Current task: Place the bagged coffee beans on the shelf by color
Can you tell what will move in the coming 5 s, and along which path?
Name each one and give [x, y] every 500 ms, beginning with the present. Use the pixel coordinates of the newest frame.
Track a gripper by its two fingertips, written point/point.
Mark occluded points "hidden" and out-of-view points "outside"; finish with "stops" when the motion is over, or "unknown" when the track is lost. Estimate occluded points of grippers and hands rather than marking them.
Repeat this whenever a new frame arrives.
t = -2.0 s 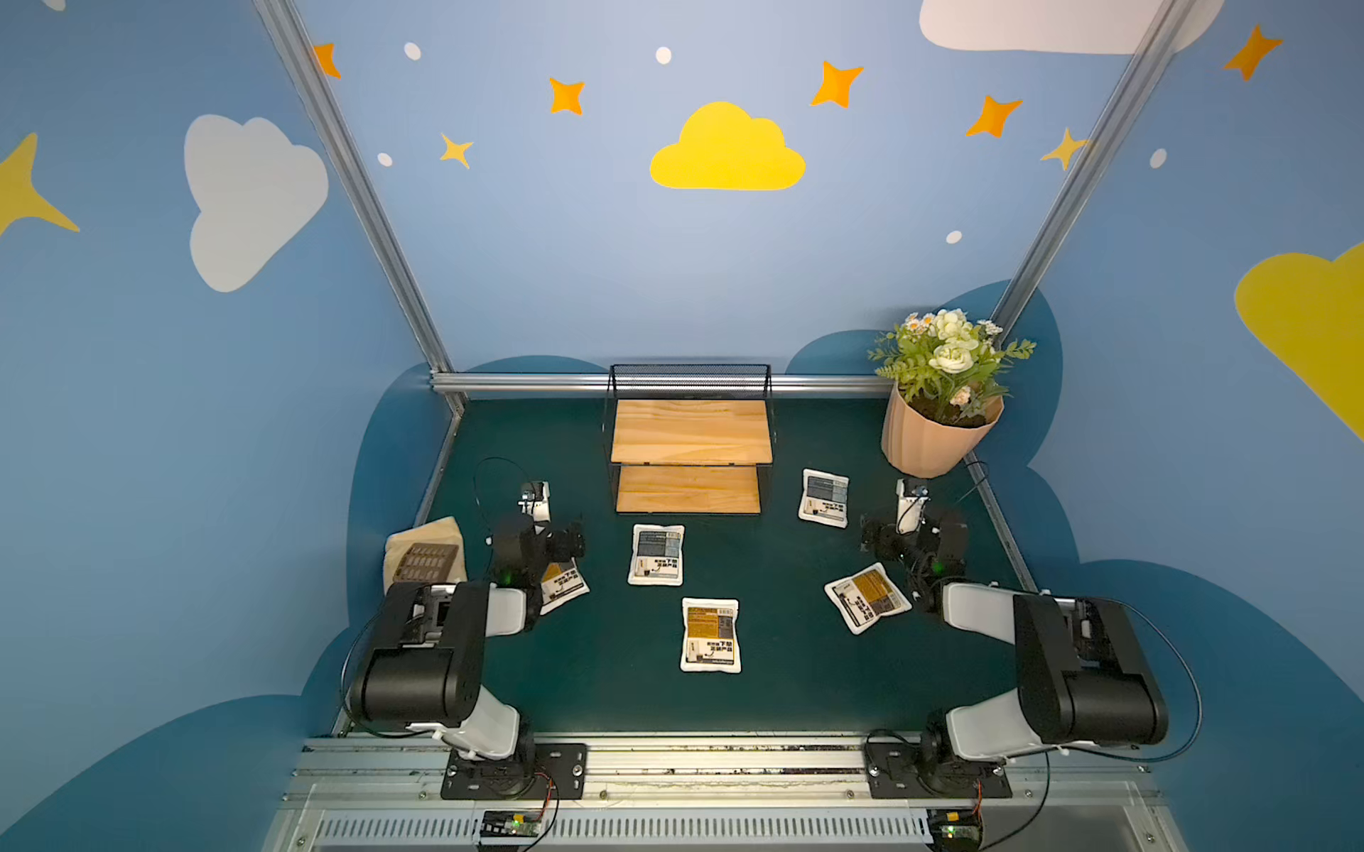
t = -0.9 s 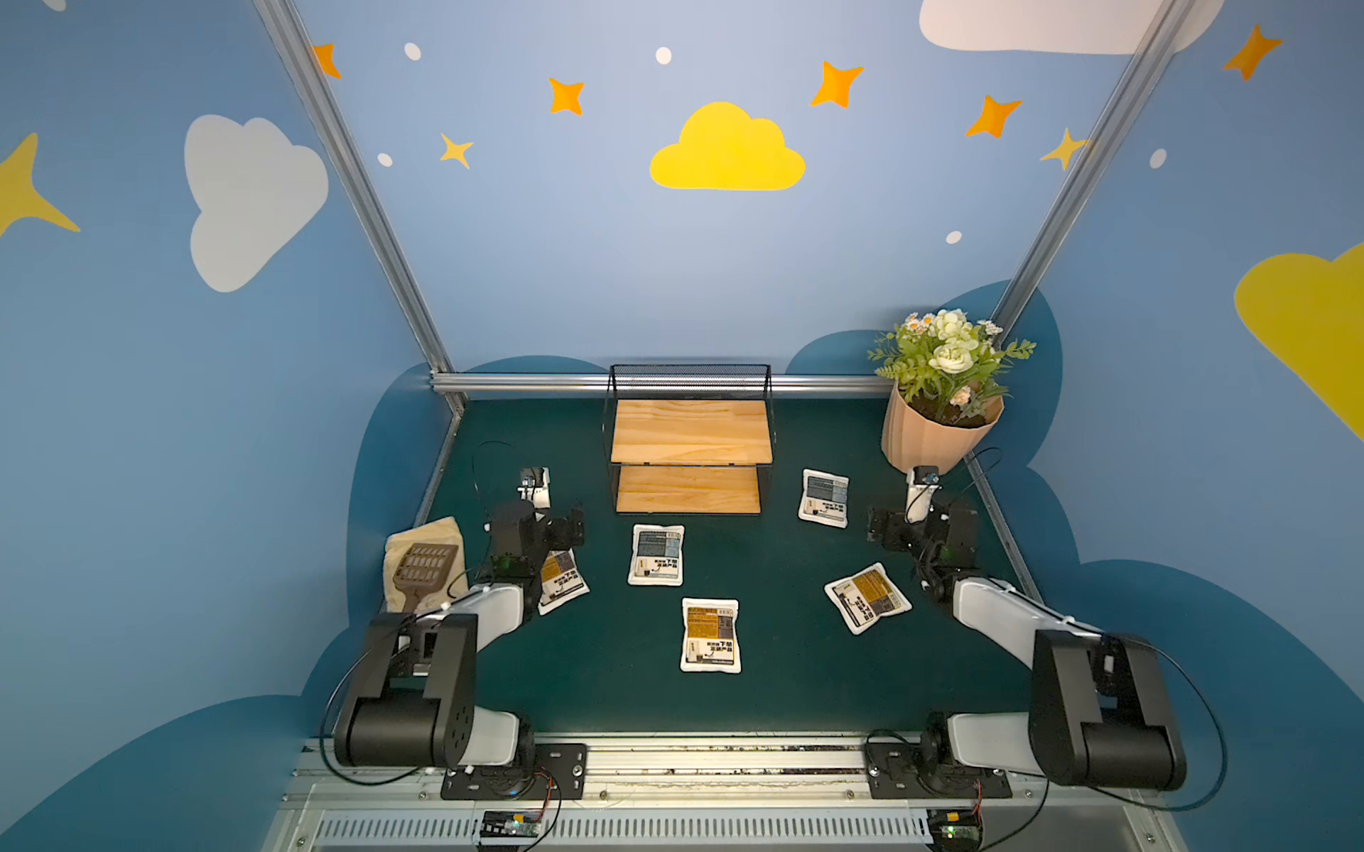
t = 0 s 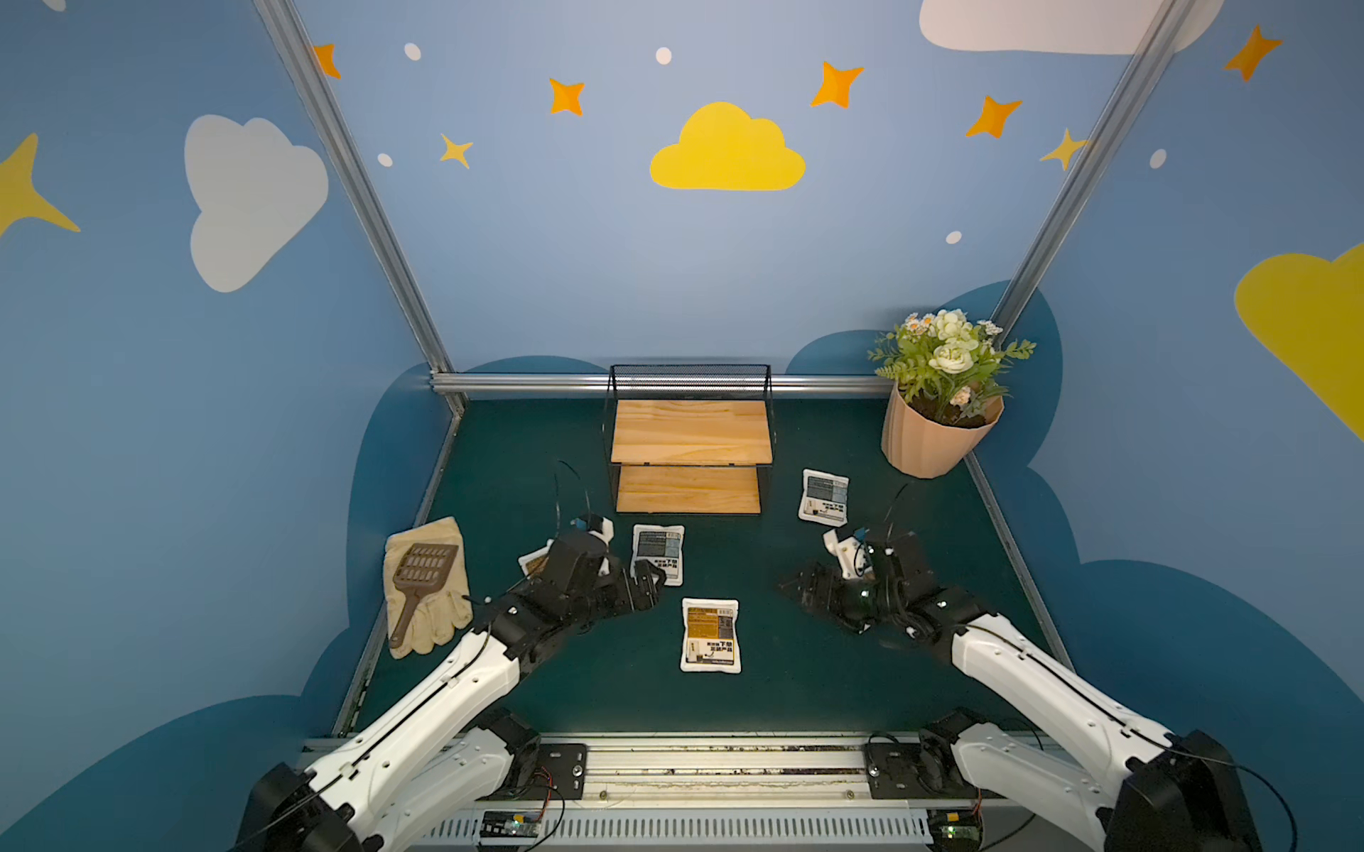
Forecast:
yellow coffee bag: [710, 635] [710, 635] [710, 635] [710, 634] [711, 632] [714, 630] [720, 596] [690, 496] [663, 444] [645, 418] [640, 422]
left gripper: [661, 571]/[656, 594] [701, 609]/[695, 626] [730, 581]/[725, 598] [733, 581]/[727, 599] [727, 588]/[721, 607] [722, 590]/[716, 607] [682, 526]/[678, 547] [616, 449]/[616, 469] [594, 435]/[598, 453] [584, 428]/[590, 445] [584, 430]/[590, 447]
right gripper: [782, 584]/[799, 605] [735, 648]/[761, 667] [730, 648]/[754, 667] [727, 646]/[746, 663] [728, 645]/[742, 658] [735, 643]/[742, 652] [744, 613]/[750, 622] [714, 513]/[720, 522] [682, 457]/[688, 464] [661, 429]/[667, 435] [655, 431]/[662, 438]

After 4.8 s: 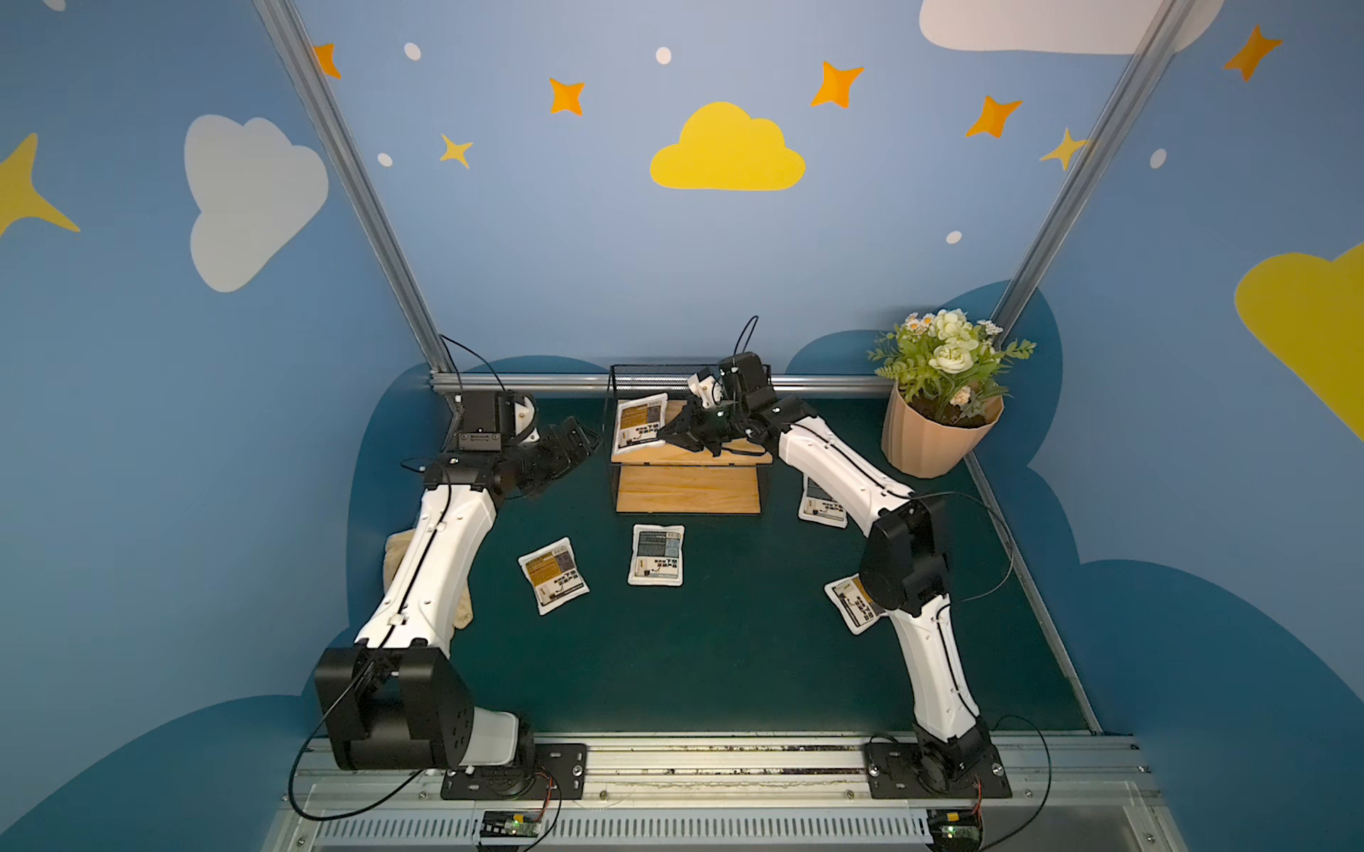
yellow coffee bag: [867, 599] [867, 599] [867, 599] [867, 599] [867, 599] [867, 599] [867, 599] [866, 599] [851, 587] [838, 574] [810, 565]
left gripper: [584, 430]/[590, 447] [584, 430]/[590, 447] [585, 432]/[592, 449] [625, 463]/[621, 480] [673, 518]/[665, 538] [707, 548]/[702, 567] [720, 550]/[716, 567] [720, 546]/[716, 565] [720, 545]/[716, 564] [715, 538]/[711, 557] [695, 516]/[691, 535]
right gripper: [656, 430]/[663, 437] [653, 432]/[661, 440] [649, 424]/[669, 444] [681, 437]/[707, 462] [778, 515]/[798, 547] [853, 583]/[870, 626] [873, 584]/[891, 637] [876, 571]/[893, 625] [869, 576]/[875, 608] [851, 581]/[855, 594] [821, 576]/[828, 585]

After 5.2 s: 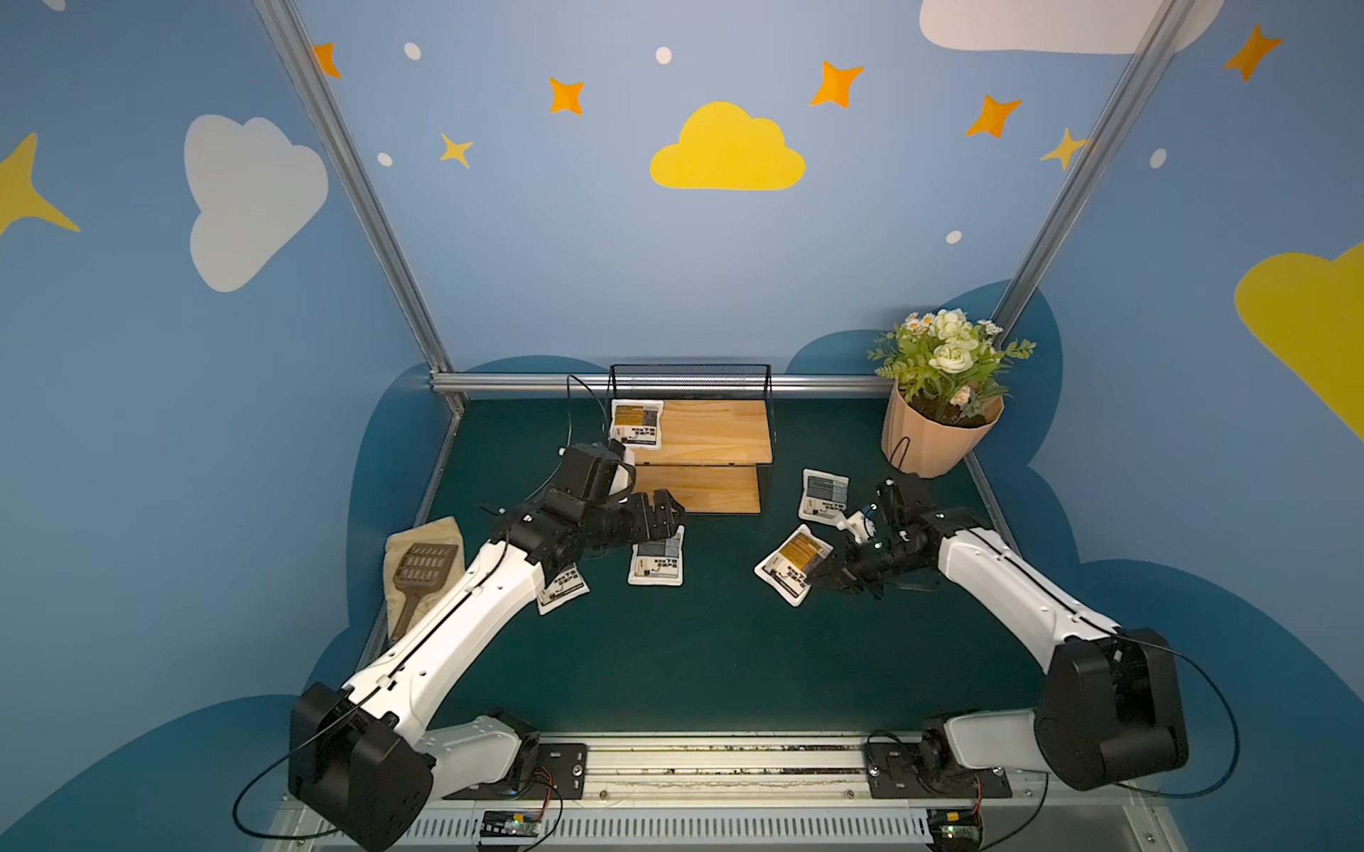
yellow coffee bag: [795, 562] [744, 522] [706, 497] [687, 499] [678, 497] [682, 485] [693, 448] [700, 424] stops
left gripper: [684, 505]/[680, 524] [653, 463]/[646, 479] [667, 456]/[657, 470] [679, 454]/[669, 466] [681, 454]/[672, 463] [680, 449]/[670, 459] [682, 431]/[668, 445] [661, 413]/[647, 432] [646, 415]/[633, 433] [647, 425]/[634, 441] [648, 431]/[635, 445]
right gripper: [808, 573]/[814, 581] [759, 532]/[765, 540] [723, 505]/[730, 511] [706, 505]/[712, 511] [696, 503]/[707, 511] [699, 488]/[708, 496] [709, 453]/[715, 460] [714, 429]/[720, 436] [708, 429]/[716, 436] [699, 426]/[717, 439] [693, 418]/[718, 436]

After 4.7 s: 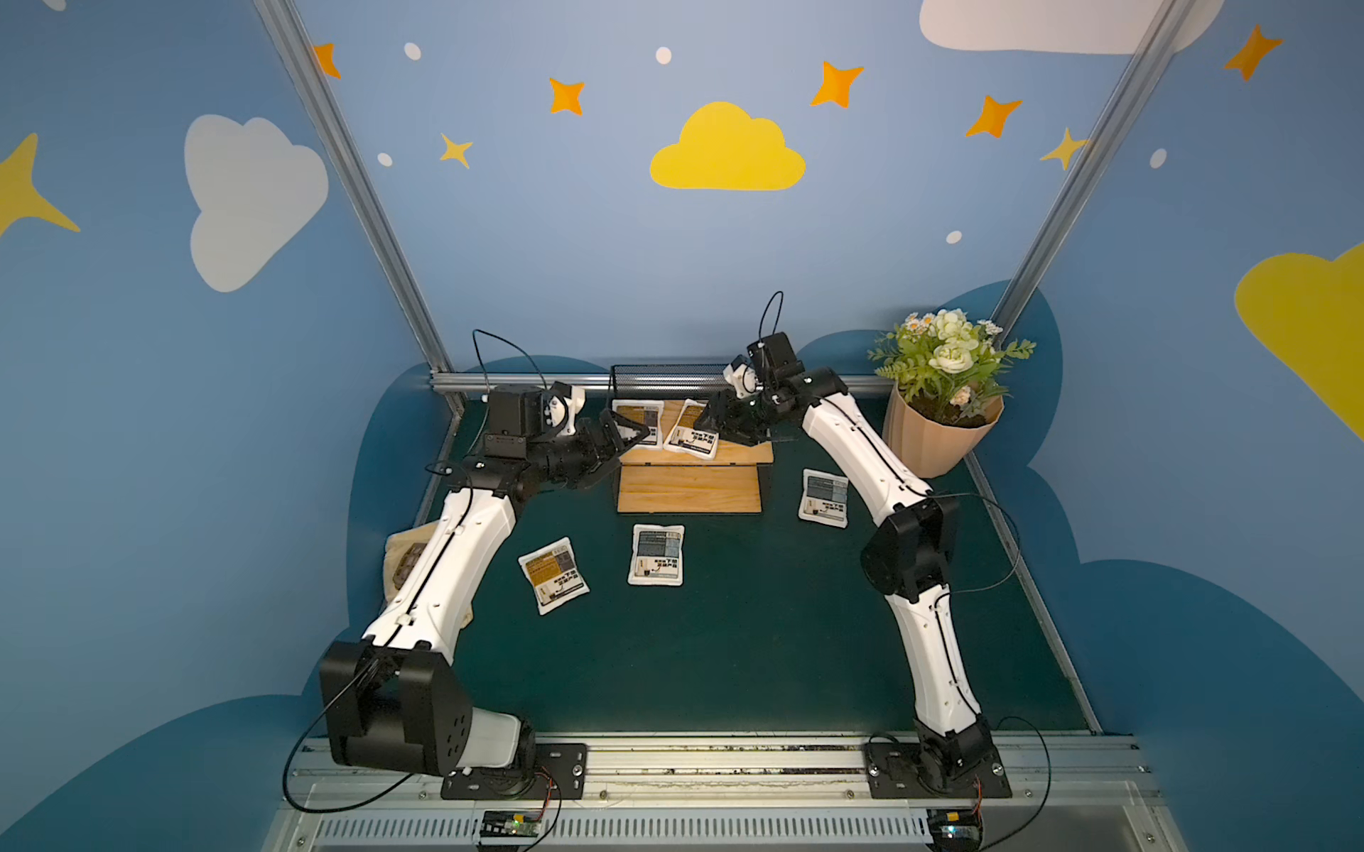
left gripper: [648, 428]/[635, 443] [648, 433]/[635, 447] [648, 438]/[635, 450] [647, 441]/[633, 454] [646, 441]/[633, 454] [642, 442]/[630, 455] [592, 466]/[584, 484] [560, 507]/[551, 529] [551, 522]/[532, 559] [549, 517]/[524, 567] [546, 515]/[522, 567]
right gripper: [697, 424]/[718, 439] [690, 413]/[718, 434] [683, 405]/[718, 431] [679, 408]/[717, 433] [680, 411]/[718, 435] [675, 410]/[717, 435] [688, 438]/[722, 460] [654, 513]/[689, 533] [593, 585]/[625, 607] [570, 591]/[601, 616] [551, 583]/[580, 610]

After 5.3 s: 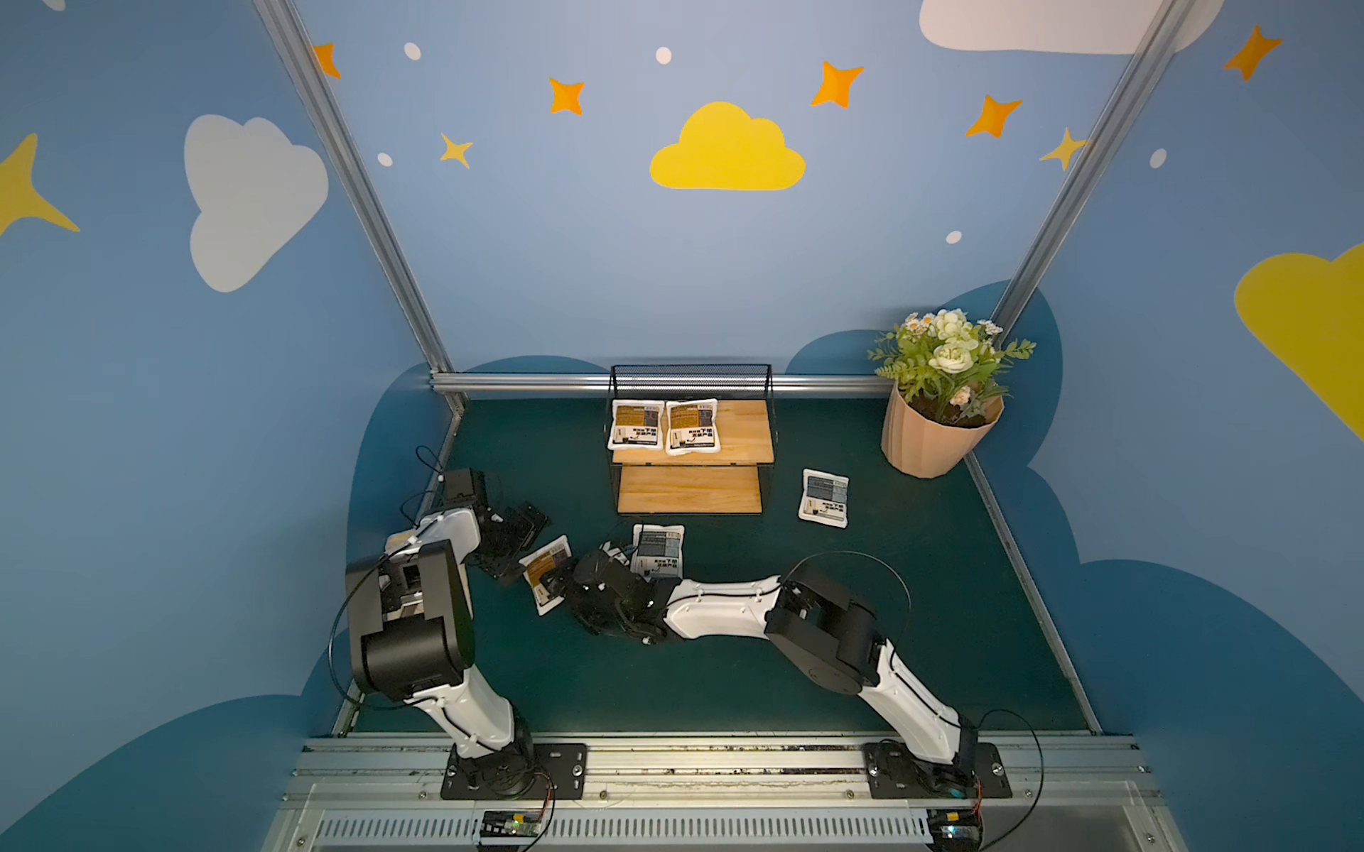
yellow coffee bag: [552, 575] [552, 575] [552, 575] [560, 579] [591, 564] [636, 531] [681, 496] [720, 449] [744, 422] stops
left gripper: [546, 515]/[522, 567] [546, 515]/[522, 567] [546, 515]/[522, 567] [542, 498]/[519, 547] [559, 481]/[539, 522] [596, 475]/[583, 507] [633, 467]/[624, 490] [663, 443]/[651, 461] [681, 436]/[668, 453] stops
right gripper: [543, 581]/[571, 607] [547, 587]/[562, 605] [552, 594]/[560, 605] [564, 597]/[572, 607] [599, 582]/[607, 592] [647, 552]/[655, 560] [692, 519]/[701, 526] [721, 467]/[728, 476] [738, 438]/[744, 447] [739, 423]/[746, 432] [736, 423]/[743, 431]

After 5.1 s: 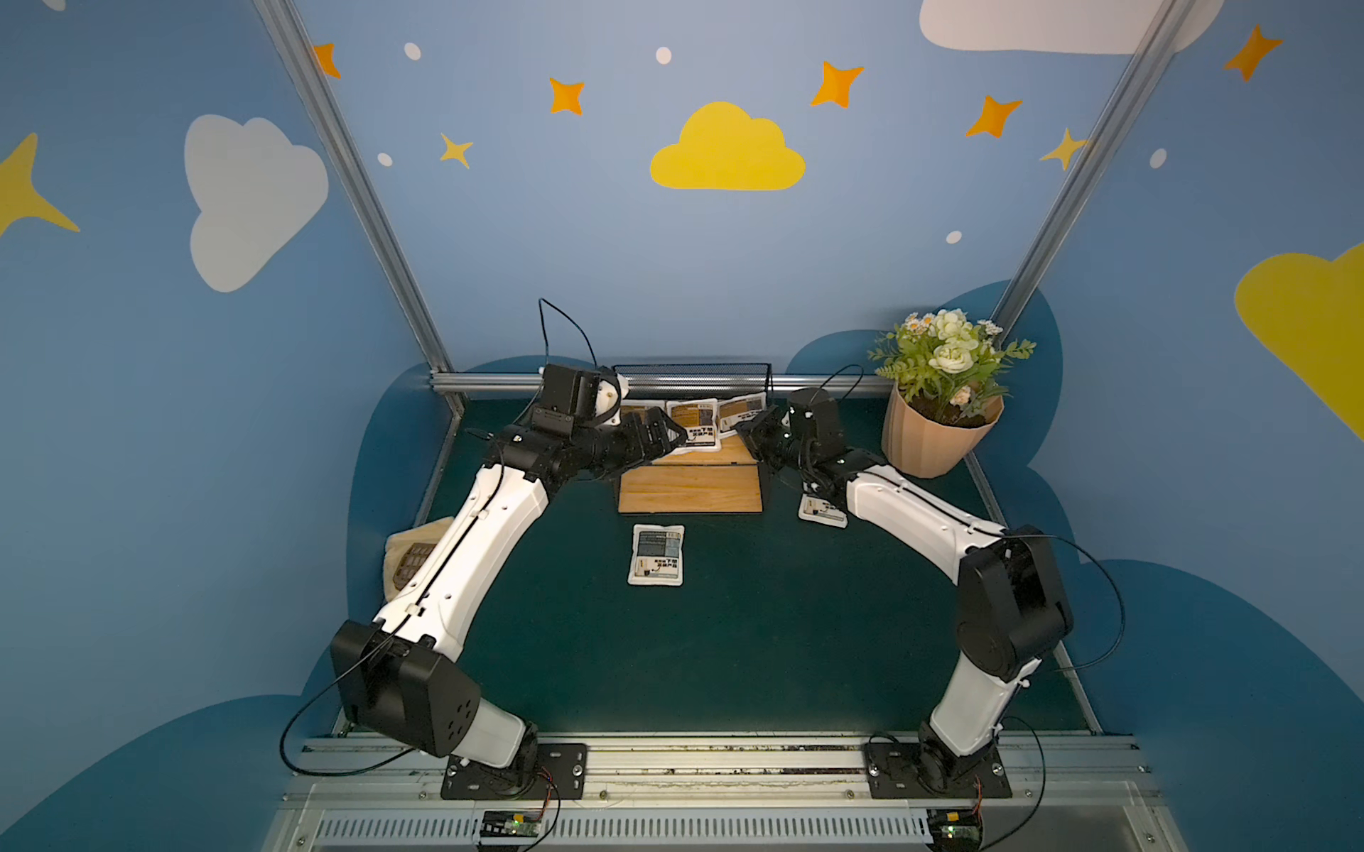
left gripper: [688, 435]/[674, 449] [688, 435]/[674, 449] [687, 436]/[672, 451] [676, 449]/[664, 466] [656, 498]/[647, 517] [642, 559]/[635, 578] [664, 559]/[655, 576] [702, 569]/[695, 587] [712, 576]/[705, 596] [682, 550]/[674, 569] [684, 550]/[676, 569]
right gripper: [735, 424]/[742, 432] [739, 418]/[749, 440] [740, 416]/[755, 451] [732, 439]/[754, 477] [725, 491]/[751, 527] [744, 555]/[769, 584] [766, 567]/[795, 596] [774, 558]/[806, 590] [760, 552]/[794, 585] [741, 555]/[772, 592] [731, 550]/[757, 588]

